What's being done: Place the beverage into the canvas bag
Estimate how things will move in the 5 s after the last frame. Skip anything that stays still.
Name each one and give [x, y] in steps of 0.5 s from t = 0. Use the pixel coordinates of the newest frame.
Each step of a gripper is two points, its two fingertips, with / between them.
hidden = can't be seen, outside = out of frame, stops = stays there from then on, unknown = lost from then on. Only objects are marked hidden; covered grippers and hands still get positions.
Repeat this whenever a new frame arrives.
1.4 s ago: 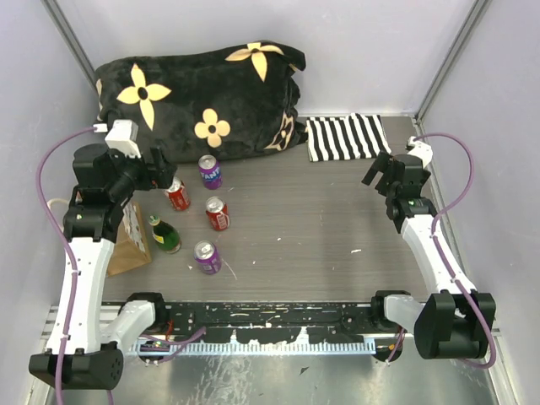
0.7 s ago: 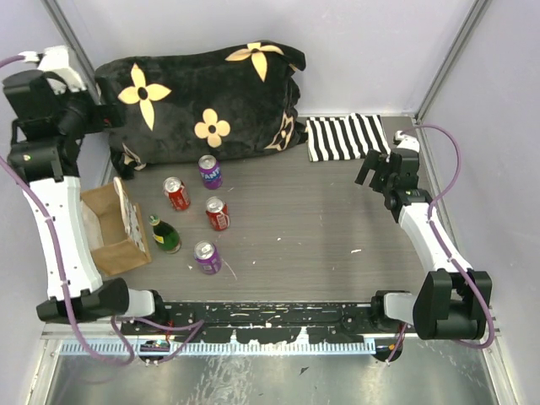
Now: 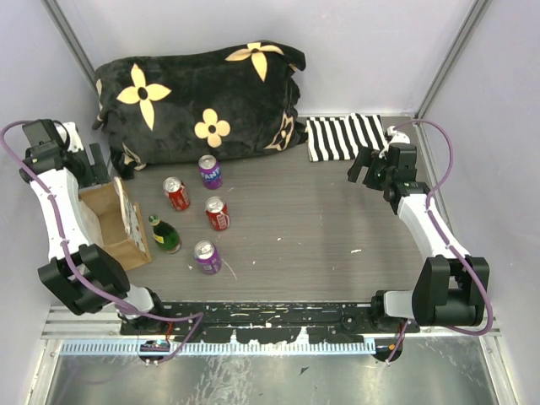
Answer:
brown canvas bag: [114, 228] [114, 228] [114, 228] [117, 209] [123, 169] [155, 140] [219, 145] [254, 176] [289, 207] [292, 218] [289, 218]
robot's left gripper: [73, 188]/[104, 180] [69, 191]/[100, 186] [79, 200]/[94, 198] [87, 184]/[87, 184] [80, 133]/[80, 133] [130, 84]/[130, 84] [223, 102]/[223, 102] [275, 157]/[275, 157] [285, 179]/[302, 178] [289, 166]/[315, 169] [256, 135]/[282, 139]
robot's right gripper: [350, 172]/[376, 179] [348, 173]/[374, 179] [348, 174]/[374, 181] [348, 172]/[374, 179] [348, 171]/[374, 177] [348, 171]/[374, 177] [352, 169]/[379, 175] [354, 171]/[382, 177] [355, 174]/[383, 179] [355, 173]/[383, 178] [345, 178]/[366, 187]

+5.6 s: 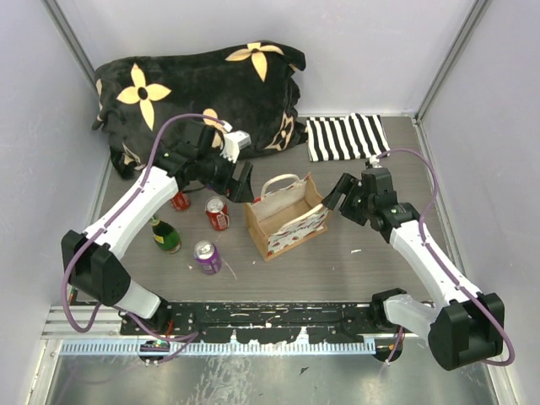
brown canvas bag: [289, 218] [289, 218] [290, 218] [286, 219] [281, 222] [269, 221] [260, 221] stops
robot's left gripper: [235, 187]/[253, 199] [248, 203]/[264, 216] [254, 209]/[259, 213] [253, 221]/[253, 221] [254, 235]/[254, 235] [240, 237]/[241, 237] [231, 234]/[247, 238] [235, 233]/[251, 236] [239, 234]/[254, 236] [243, 237]/[257, 241] [236, 238]/[255, 243]
robot's right gripper: [323, 202]/[343, 212] [325, 203]/[340, 212] [328, 204]/[334, 208] [322, 195]/[326, 196] [308, 188]/[311, 188] [287, 191]/[291, 191] [278, 185]/[281, 185] [282, 180]/[286, 180] [277, 181]/[285, 179] [274, 183]/[281, 181] [275, 188]/[287, 185]

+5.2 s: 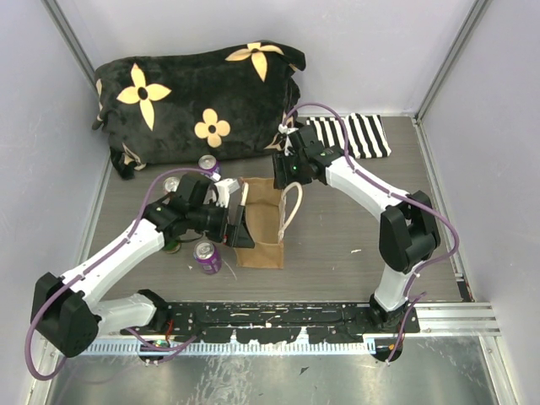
green glass bottle: [165, 235] [165, 235] [165, 235] [165, 235] [166, 235] [170, 236] [171, 235] [173, 218] [181, 191] [211, 154] [239, 144]
robot's left gripper: [234, 238]/[254, 244] [221, 216]/[242, 226] [158, 191]/[186, 196] [156, 211]/[184, 217] [157, 218]/[181, 223] [164, 215]/[173, 217] [165, 218]/[175, 219] [163, 197]/[173, 199] [173, 166]/[183, 168] [205, 126]/[214, 129] [242, 106]/[251, 109]
robot's right gripper: [274, 187]/[289, 183] [275, 170]/[301, 165] [311, 144]/[340, 145] [312, 154]/[341, 155] [312, 154]/[341, 156] [312, 151]/[341, 154] [311, 150]/[339, 153] [310, 150]/[338, 153] [309, 153]/[337, 156] [307, 154]/[335, 158] [307, 158]/[335, 162]

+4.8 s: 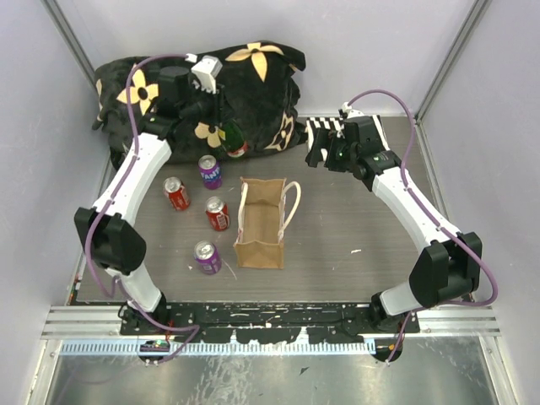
green glass bottle: [230, 136] [253, 158] [268, 178] [265, 193] [264, 198] [266, 200] [268, 201] stops
robot's left gripper: [228, 109]/[236, 112] [264, 120]/[272, 124] [273, 151]/[280, 157] [271, 168]/[278, 173] [270, 174]/[277, 180] [274, 176]/[281, 181] [273, 180]/[280, 185] [273, 176]/[291, 189] [268, 159]/[291, 175] [194, 140]/[221, 144] [160, 174]/[186, 181]

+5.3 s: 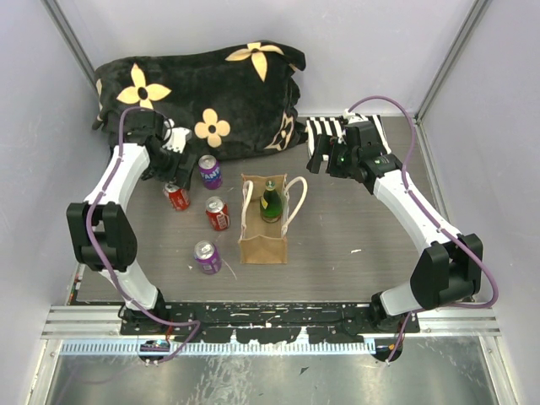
red cola can: [176, 194] [177, 193] [177, 187] [208, 144] [257, 147] [260, 170] [255, 184] [249, 199] [250, 204] [250, 207] [251, 209]
robot's left gripper: [163, 180]/[188, 188] [167, 188]/[183, 193] [165, 179]/[182, 185] [188, 126]/[206, 133] [244, 135]/[260, 145] [241, 161]/[255, 171] [236, 170]/[250, 181] [238, 186]/[251, 197] [240, 192]/[253, 203] [241, 194]/[255, 205] [243, 199]/[257, 209]

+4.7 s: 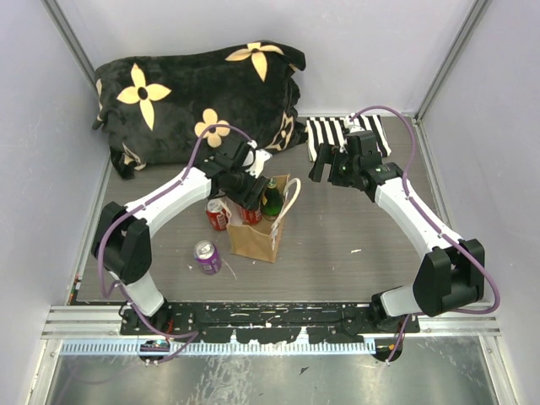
purple Fanta can: hidden hidden [210, 172] [210, 172] [210, 172] [210, 172] [210, 172] [210, 172] [206, 158] [228, 145] [255, 178]
robot's left gripper: [241, 196]/[255, 206] [243, 199]/[257, 209] [244, 198]/[262, 211] [241, 190]/[262, 203] [221, 127]/[249, 139] [179, 148]/[206, 154] [193, 165]/[218, 171] [199, 166]/[217, 170] [196, 165]/[212, 169] [199, 114]/[217, 120] [241, 169]/[255, 180]

